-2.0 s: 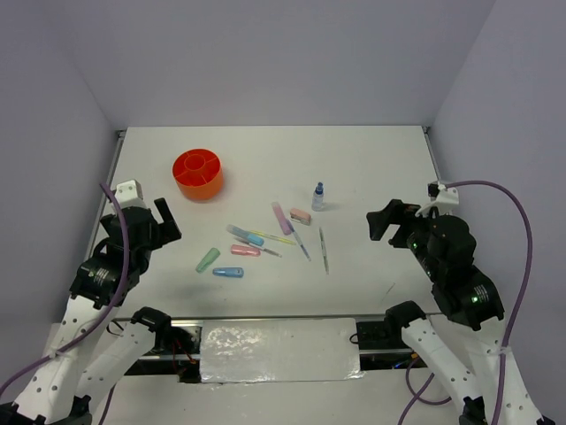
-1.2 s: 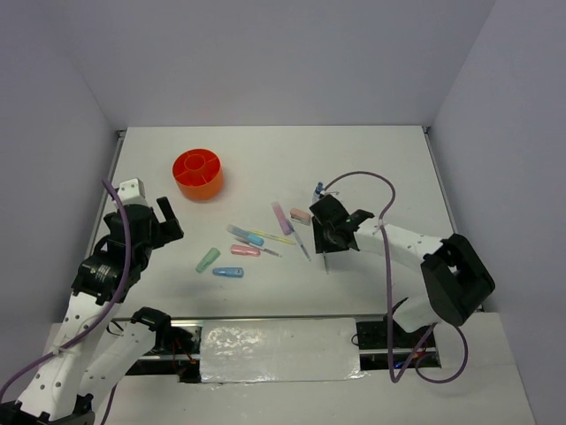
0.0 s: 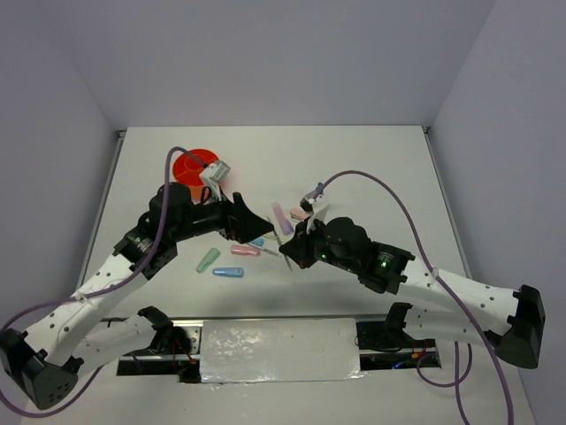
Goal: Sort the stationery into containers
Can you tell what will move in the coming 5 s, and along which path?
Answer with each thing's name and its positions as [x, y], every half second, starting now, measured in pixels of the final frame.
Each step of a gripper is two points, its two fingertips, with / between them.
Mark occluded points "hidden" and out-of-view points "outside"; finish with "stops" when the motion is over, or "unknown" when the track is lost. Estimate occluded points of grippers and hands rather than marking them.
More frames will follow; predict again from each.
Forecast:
thin green pen: [279, 243] [273, 243] [239, 189] hidden hidden hidden hidden hidden hidden [186, 160] [186, 160]
blue highlighter: [245, 235] [245, 235] [245, 235] [245, 235] [245, 235] [245, 235] [245, 235] [245, 235] hidden hidden [253, 216]
robot's left gripper: [255, 217]/[272, 225] [263, 224]/[277, 230] [266, 212]/[268, 213] [187, 131]/[190, 130] [175, 125]/[177, 124] [182, 143]/[186, 141] [170, 155]/[198, 142] [180, 173]/[209, 165] [167, 199]/[198, 195] [169, 205]/[200, 202] [181, 204]/[209, 202]
robot's right gripper: [282, 245]/[282, 245] [272, 242]/[272, 242] [268, 245]/[292, 224] [305, 235]/[332, 220] [307, 245]/[334, 228] [303, 247]/[330, 230] [285, 253]/[309, 235] [270, 252]/[278, 241] [270, 256]/[276, 246] [269, 254]/[270, 252] [265, 239]/[267, 237]

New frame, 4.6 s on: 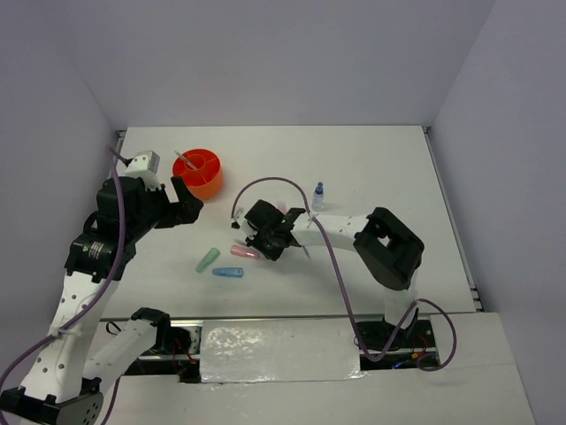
thin grey pen: [257, 248] [254, 239] [251, 231] [250, 226] [211, 172] [189, 160] stops
robot's left gripper: [171, 205]/[202, 202] [196, 202]/[220, 201] [225, 196]/[240, 196] [239, 200]/[241, 200] [202, 156]/[205, 155] [175, 125]/[178, 124] [169, 134]/[196, 127] [165, 106]/[197, 97] [168, 191]/[199, 186] [168, 196]/[199, 192] [241, 202]/[262, 201]
robot's right gripper: [268, 256]/[269, 255] [265, 234]/[266, 232] [258, 234]/[259, 232] [254, 234]/[257, 232] [282, 214]/[311, 198] [289, 232]/[316, 216] [286, 235]/[313, 219] [297, 230]/[313, 226] [298, 244]/[309, 240] [304, 245]/[305, 245] [287, 228]/[288, 228]

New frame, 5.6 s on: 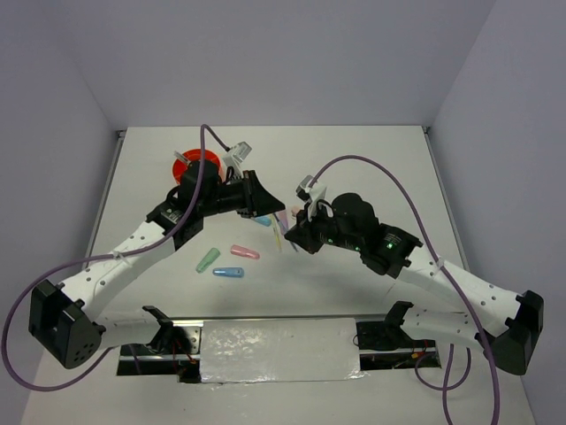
thin blue pen: [285, 230] [249, 178] hidden [187, 157] [187, 160] hidden [187, 160] hidden hidden hidden [187, 160]
thin yellow pen: [275, 229] [275, 229] [275, 229] [275, 229] hidden [275, 229] [276, 228] [268, 219] [265, 218] [260, 206] [220, 167]
robot's left gripper: [282, 206]/[284, 206] [254, 165]/[256, 165] [176, 124]/[178, 123] [171, 132]/[180, 128] [164, 133]/[193, 122] [164, 155]/[196, 148] [169, 184]/[200, 179] [220, 191]/[240, 187] [252, 191]/[262, 190] [263, 194]/[264, 194] [206, 133]/[208, 133]
robot's right gripper: [286, 234]/[287, 233] [287, 229]/[313, 211] [291, 237]/[317, 220] [288, 240]/[314, 223] [273, 239]/[293, 230] [267, 233]/[281, 228] [278, 232]/[280, 231] [273, 218]/[275, 217] [265, 222]/[267, 221] [263, 222]/[269, 216] [274, 223]/[301, 202]

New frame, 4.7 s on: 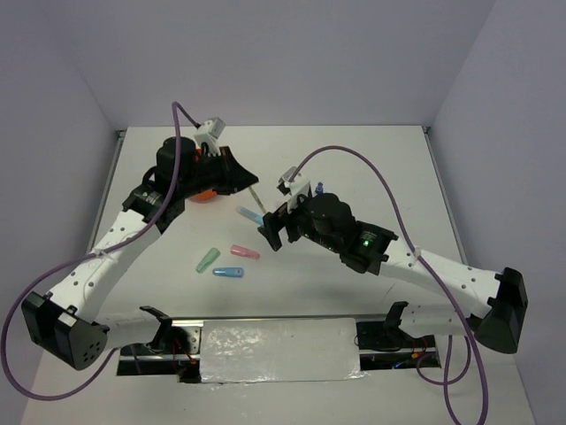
thin yellow pen: [256, 198] [199, 149] [194, 151] [191, 155] [187, 160] stops
pink correction tape: [245, 252] [245, 252] [245, 252] [245, 252] [245, 252] [245, 252] [245, 246] [246, 232] [233, 213] [186, 163] [159, 131]
robot's left gripper: [254, 178]/[256, 178] [193, 130]/[195, 129] [185, 127]/[187, 127] [169, 140]/[198, 131] [147, 134]/[181, 123] [157, 220]/[189, 214] [167, 216]/[197, 211] [209, 215]/[229, 207] [241, 213]/[243, 212] [191, 158]/[196, 156] [151, 118]/[156, 117]
robot's right gripper: [259, 227]/[283, 205] [278, 229]/[304, 209] [280, 230]/[306, 210] [277, 234]/[302, 213] [253, 251]/[270, 231] [246, 255]/[254, 240] [251, 254]/[254, 248] [249, 233]/[253, 227] [244, 232]/[249, 225] [259, 233]/[282, 210] [268, 247]/[289, 222]

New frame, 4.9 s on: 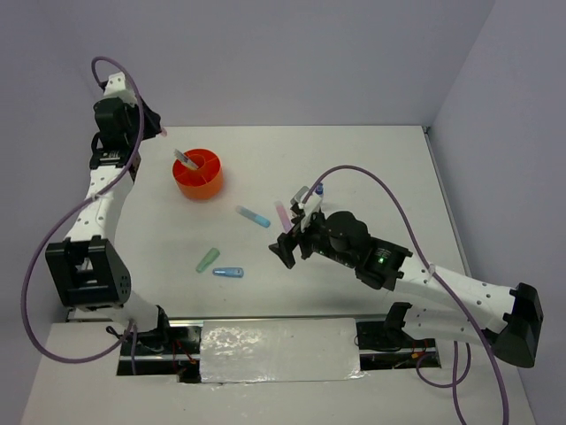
pink correction tape: [157, 127] [168, 144] [170, 149] [172, 157] hidden hidden hidden hidden hidden hidden hidden
blue correction tape: [228, 272] [228, 272] [228, 272] [228, 272] [228, 272] hidden hidden [227, 244] hidden hidden [185, 165]
robot's left gripper: [152, 117]/[157, 115] [163, 135]/[168, 134] [167, 141]/[171, 140] [161, 147]/[177, 143] [140, 153]/[163, 139] [120, 187]/[146, 168] [129, 206]/[155, 189] [198, 212]/[218, 204] [220, 218]/[237, 212] [229, 213]/[232, 213] [149, 151]/[153, 149]
robot's right gripper: [269, 245]/[291, 220] [267, 250]/[287, 224] [266, 251]/[285, 225] [265, 252]/[284, 226] [251, 259]/[268, 236] [229, 278]/[235, 259] [233, 276]/[235, 268] [235, 254]/[239, 246] [230, 231]/[236, 224] [231, 229]/[240, 218] [271, 226]/[291, 209]

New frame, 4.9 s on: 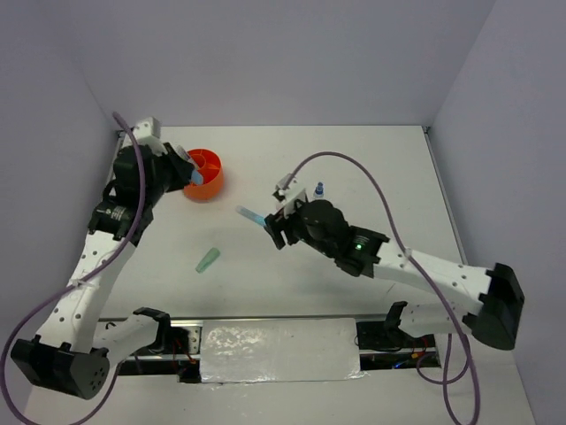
blue correction tape: [190, 174] [173, 145] [171, 138] [176, 145] [183, 155] stops
green correction tape: [208, 259] [208, 259] [208, 259] [208, 259] [208, 259] [208, 259] hidden [204, 259] [205, 260] [204, 260] [225, 265]
robot's left gripper: [186, 166]/[190, 165] [154, 131]/[157, 130] [167, 128]/[170, 127] [171, 135]/[178, 135] [161, 141]/[183, 139] [89, 128]/[117, 109] [123, 193]/[150, 176] [118, 193]/[145, 177] [121, 197]/[147, 181] [121, 201]/[147, 185] [140, 213]/[164, 199]
robot's right gripper: [264, 226]/[282, 209] [279, 246]/[296, 228] [279, 249]/[295, 229] [279, 249]/[295, 230] [274, 251]/[291, 230] [223, 260]/[231, 237] [219, 271]/[214, 242] [207, 266]/[201, 246] [223, 270]/[221, 255] [214, 266]/[214, 255] [230, 270]/[232, 261]

